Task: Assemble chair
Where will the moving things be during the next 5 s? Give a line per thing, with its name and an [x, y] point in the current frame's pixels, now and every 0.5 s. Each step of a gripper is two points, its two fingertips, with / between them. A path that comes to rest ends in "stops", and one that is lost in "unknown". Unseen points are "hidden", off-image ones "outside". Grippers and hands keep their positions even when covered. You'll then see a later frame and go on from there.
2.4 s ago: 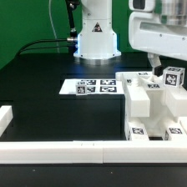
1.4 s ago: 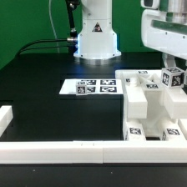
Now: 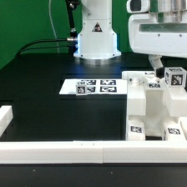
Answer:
white chair assembly: [156, 106] [156, 106] [156, 106] [157, 107] [157, 107] [156, 107] [156, 107] [156, 107] [151, 105] stops
gripper: [165, 77]/outside [161, 79]/outside [163, 81]/outside [169, 80]/[183, 83] [173, 80]/[178, 84] [172, 79]/[179, 86] [159, 79]/outside [154, 81]/outside [165, 81]/[180, 83] stops

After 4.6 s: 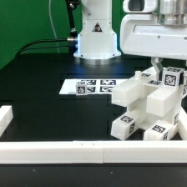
gripper: [166, 81]/[180, 83] [166, 81]/[180, 83] [157, 80]/outside [157, 80]/outside [166, 82]/[180, 84] [166, 82]/[178, 85] [160, 81]/[183, 86] [140, 61]/[172, 63] [139, 62]/[171, 64] [139, 62]/[171, 65] [117, 57]/[147, 58]

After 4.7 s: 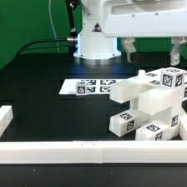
white tagged cube nut: [82, 88] [82, 88] [82, 88] [82, 88] [82, 88] [82, 88] [82, 88] [82, 88] [82, 88] hidden [80, 80]
gripper: [136, 62]/[168, 64] [117, 58]/[147, 58] [105, 63]/[134, 64] [94, 65]/[125, 64] [75, 68]/[105, 66] [68, 73]/[96, 72] [68, 76]/[95, 74] [64, 84]/[89, 84] [67, 85]/[90, 86] [68, 85]/[87, 87] [73, 84]/[84, 85]

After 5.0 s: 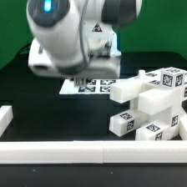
white tagged cube nut: [80, 80] [93, 63] [107, 46] [111, 43] [126, 42] [134, 51] [140, 61] [142, 65] [142, 67] stops
gripper: [73, 84]/[84, 85] [78, 67]/[89, 67] [98, 51]/[111, 50] [100, 47]/[114, 47] [116, 49]/[130, 50] [131, 55]/[145, 55] [132, 66]/[146, 66] [135, 69]/[149, 69] [134, 71]/[148, 71] [127, 69]/[158, 69] [122, 67]/[155, 65]

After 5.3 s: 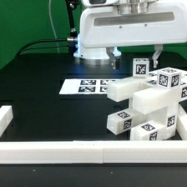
white chair assembly: [148, 103] [146, 102] [147, 102] [150, 103] [150, 103] [150, 103] [151, 103] [151, 104] stops
white tagged cube nut: [169, 78] [168, 77] [169, 76] [172, 77] [172, 77] [172, 77] [172, 77] [173, 77] [174, 78] stops
white tagged cube nut: [141, 68] [134, 68] [134, 68] [137, 69] [137, 69] [137, 70] [137, 70] [138, 70] [140, 71] stops
gripper: [118, 69]/[151, 67] [128, 68]/[142, 68] [128, 68]/[139, 70] [132, 68]/[137, 71] [128, 67]/[146, 71] [121, 69]/[153, 69] [124, 71]/[150, 70] [132, 70]/[144, 72] [136, 70]/[141, 73] [130, 68]/[155, 71] [126, 70]/[160, 69]

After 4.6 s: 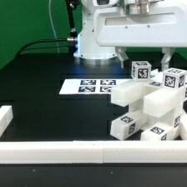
white tagged cube nut: [141, 71] [141, 71] [141, 71] [142, 71] [143, 71] [143, 72] [143, 72] [143, 72] [144, 72] [146, 72] [147, 72]
gripper: [130, 69]/[160, 71] [125, 71]/[159, 70] [134, 71]/[149, 70] [136, 70]/[147, 71] [139, 70]/[146, 72] [132, 68]/[163, 70] [128, 71]/[162, 69] [136, 71]/[153, 70] [140, 70]/[152, 71] [141, 70]/[151, 72] [130, 71]/[163, 71]

